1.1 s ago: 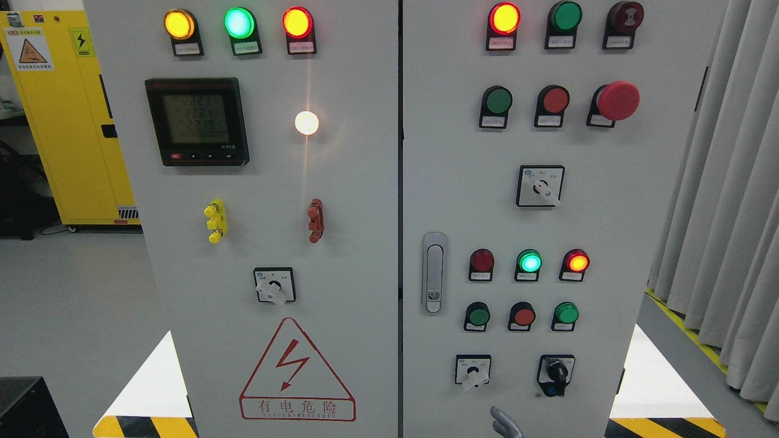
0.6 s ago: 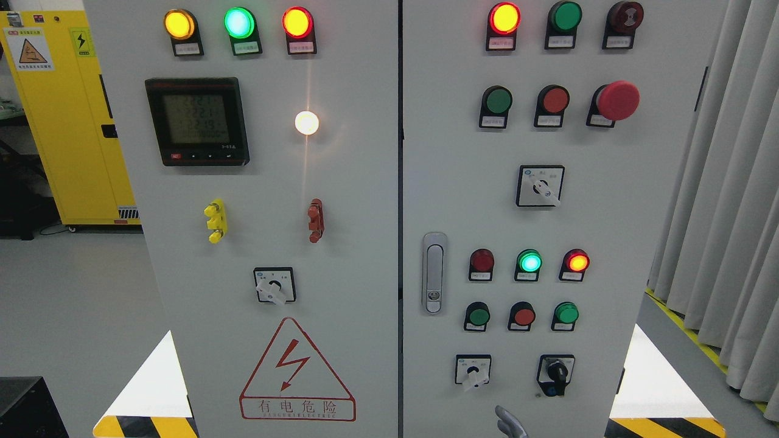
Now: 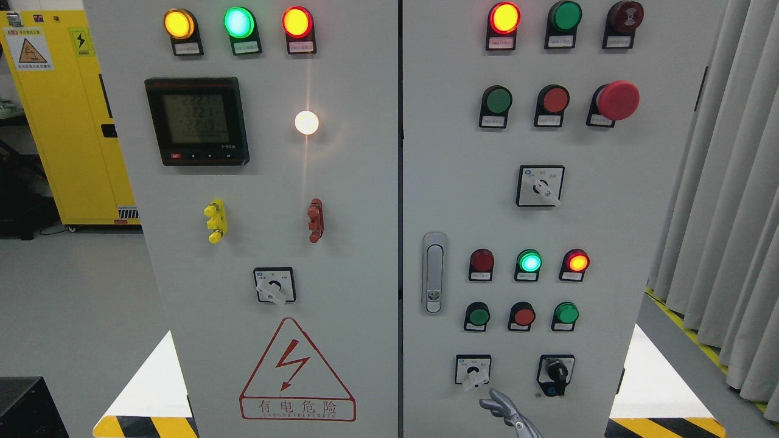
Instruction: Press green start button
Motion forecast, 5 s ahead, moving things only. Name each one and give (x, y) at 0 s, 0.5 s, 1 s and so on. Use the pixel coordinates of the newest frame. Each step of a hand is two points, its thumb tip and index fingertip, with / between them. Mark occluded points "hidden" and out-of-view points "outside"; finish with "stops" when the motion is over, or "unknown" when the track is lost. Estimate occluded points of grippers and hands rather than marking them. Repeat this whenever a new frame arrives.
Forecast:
right robot hand: (482, 437)/(492, 391) (486, 437)/(476, 371) (491, 395)/(486, 333) (491, 388)/(486, 329) (492, 382)/(486, 324) (493, 376)/(486, 320) (491, 376)/(485, 320) (489, 377)/(482, 320) (489, 375)/(482, 319) (488, 376)/(482, 319) (492, 379)/(491, 322)

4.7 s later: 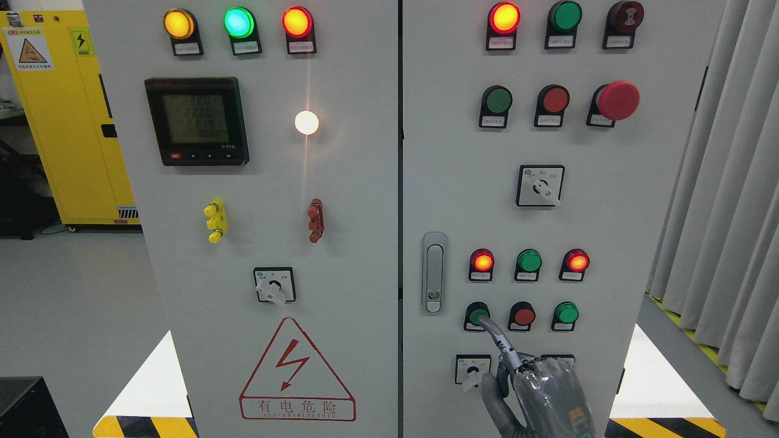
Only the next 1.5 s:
right robot hand: (487, 376)/(481, 319) (495, 381)/(498, 324) (488, 415)/(506, 347) (484, 425)/(500, 347)

